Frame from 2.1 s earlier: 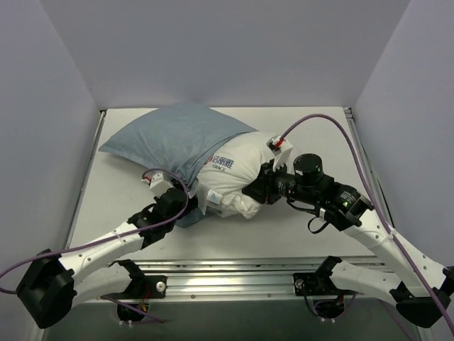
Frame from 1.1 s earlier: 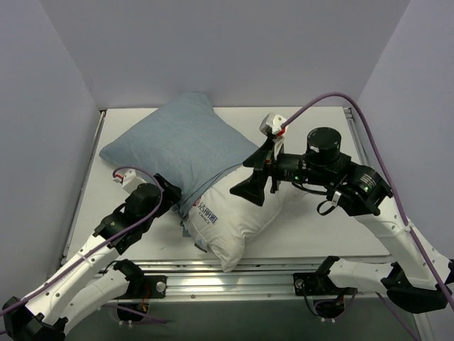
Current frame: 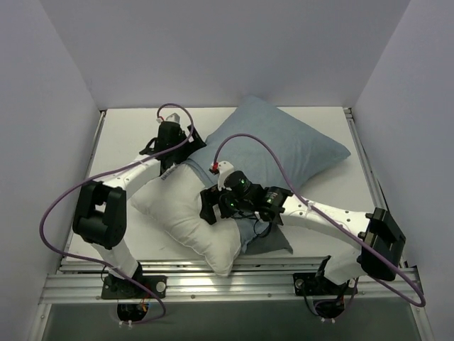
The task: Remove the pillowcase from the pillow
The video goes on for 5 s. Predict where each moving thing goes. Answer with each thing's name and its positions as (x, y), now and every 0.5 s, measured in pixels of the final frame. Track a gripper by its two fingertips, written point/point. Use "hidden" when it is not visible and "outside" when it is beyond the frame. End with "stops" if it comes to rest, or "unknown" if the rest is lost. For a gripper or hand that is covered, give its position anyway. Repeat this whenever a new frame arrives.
white pillow: (236, 181) (241, 156) (243, 156) (243, 156) (243, 156) (244, 156) (238, 160) (234, 170) (236, 178) (234, 179) (235, 181)
blue pillowcase: (270, 162) (276, 144) (275, 144) (275, 144) (275, 144) (275, 144) (276, 149) (279, 156) (282, 160) stops
robot's left gripper: (191, 157)/(208, 148) (171, 125)/(191, 117) (173, 164)/(196, 169) (200, 176)/(221, 189) (203, 185)/(223, 192) (213, 189)/(213, 189) (192, 173)/(192, 173) (184, 193)/(184, 193) (172, 168)/(195, 171) (194, 162)/(215, 165) (210, 165)/(210, 165)
robot's right gripper: (202, 214)/(220, 203) (206, 177)/(227, 170) (213, 158)/(238, 149) (240, 155)/(267, 149) (226, 171)/(251, 162) (239, 172)/(252, 168) (274, 146)/(276, 146) (286, 151)/(288, 152) (279, 163)/(282, 164) (278, 169)/(281, 169) (247, 155)/(267, 151)

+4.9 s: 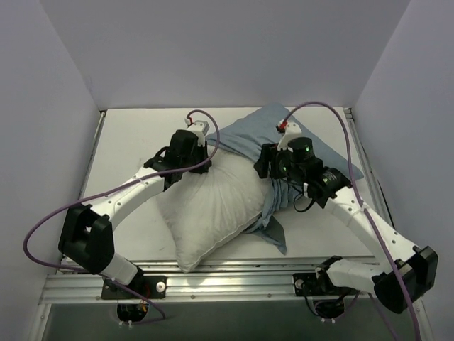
white pillow: (235, 180) (238, 186) (237, 187) (224, 192) (222, 190) (220, 176) (219, 171) (208, 158) (206, 157) (204, 152) (204, 152)
blue pillowcase: (283, 161) (284, 163) (285, 164) (285, 173) (285, 173) (281, 157) (279, 149) (271, 140) stops
robot's left gripper: (211, 165)/(211, 165) (209, 168)/(209, 168) (205, 170)/(205, 170) (195, 172)/(195, 172) (197, 169)/(197, 169) (195, 150)/(195, 150) (182, 144)/(205, 143) (214, 176)/(233, 194) (216, 190)/(230, 206) (211, 191)/(212, 191) (214, 181)/(214, 181)
robot's right gripper: (255, 165)/(271, 162) (219, 142)/(241, 133) (233, 140)/(235, 140) (264, 128)/(266, 128) (251, 124)/(268, 124) (271, 154)/(293, 156) (259, 166)/(279, 169) (249, 151)/(269, 153) (247, 152)/(270, 154) (254, 150)/(278, 151) (253, 180)/(275, 177)

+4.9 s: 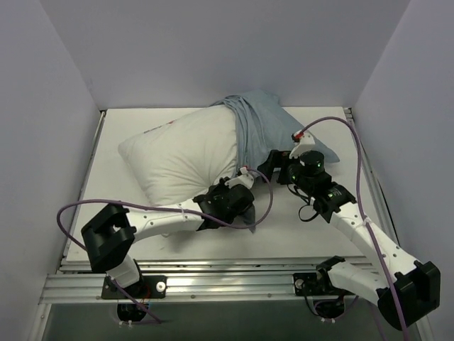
white pillow: (204, 152) (204, 151) (203, 152) (210, 161) (214, 167) (216, 175) (209, 176) (195, 165) (192, 162) stops
blue pillowcase: (270, 139) (271, 137) (267, 137) (272, 143) (285, 150) (295, 164) (293, 166) (275, 153) stops
robot's left gripper: (213, 188)/(213, 188) (214, 171)/(214, 171) (210, 173)/(210, 173) (190, 171)/(190, 171) (186, 171)/(186, 171) (196, 160)/(196, 160) (170, 147)/(193, 148) (204, 146)/(227, 161) (214, 180)/(230, 199) (216, 186)/(228, 197) (217, 191)/(217, 191)
robot's right gripper: (258, 168)/(280, 166) (231, 195)/(252, 186) (234, 170)/(236, 170) (281, 142)/(282, 142) (309, 132)/(310, 133) (324, 104)/(326, 105) (261, 123)/(279, 125) (268, 123)/(295, 125) (265, 157)/(289, 158) (252, 163)/(276, 161) (239, 161)/(263, 160)

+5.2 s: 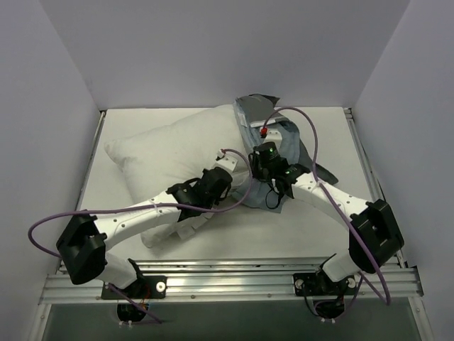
white pillow: (189, 161) (188, 158) (180, 169) (177, 177) (155, 191) (171, 147) (171, 145) (162, 148) (150, 141) (163, 149) (171, 164)
blue pillowcase: (272, 153) (273, 159) (270, 166) (282, 173) (301, 178) (304, 118) (301, 127) (300, 143) (304, 137) (296, 149) (279, 174)
robot's left gripper: (212, 187)/(212, 187) (183, 174)/(183, 174) (157, 171)/(157, 171) (162, 173)/(162, 173) (131, 164)/(131, 164) (145, 124)/(145, 124) (153, 118)/(153, 118) (150, 112)/(150, 112) (133, 98)/(133, 98) (152, 128)/(155, 128) (142, 161)/(168, 158)
robot's right gripper: (253, 167)/(259, 168) (280, 162)/(282, 162) (286, 162)/(288, 163) (300, 160)/(301, 161) (317, 144)/(318, 145) (340, 79)/(342, 80) (328, 103)/(329, 104) (320, 125)/(321, 126) (352, 86)/(353, 87) (279, 135)/(281, 135) (255, 214)/(268, 214)

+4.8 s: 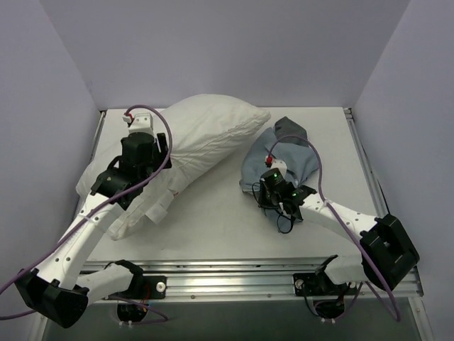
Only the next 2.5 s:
white pillow: (169, 160) (175, 172) stops
blue pillowcase: (281, 167) (274, 187) stops
robot's left gripper: (145, 154)/(166, 152) (139, 156)/(165, 151) (112, 131)/(139, 122) (47, 145)/(82, 132) outside/(31, 171) outside/(30, 172)
robot's right gripper: (259, 200)/(263, 200) (245, 177)/(271, 176) (325, 119)/(353, 133) (386, 118)/(422, 141) (417, 142)/outside (416, 142)/outside

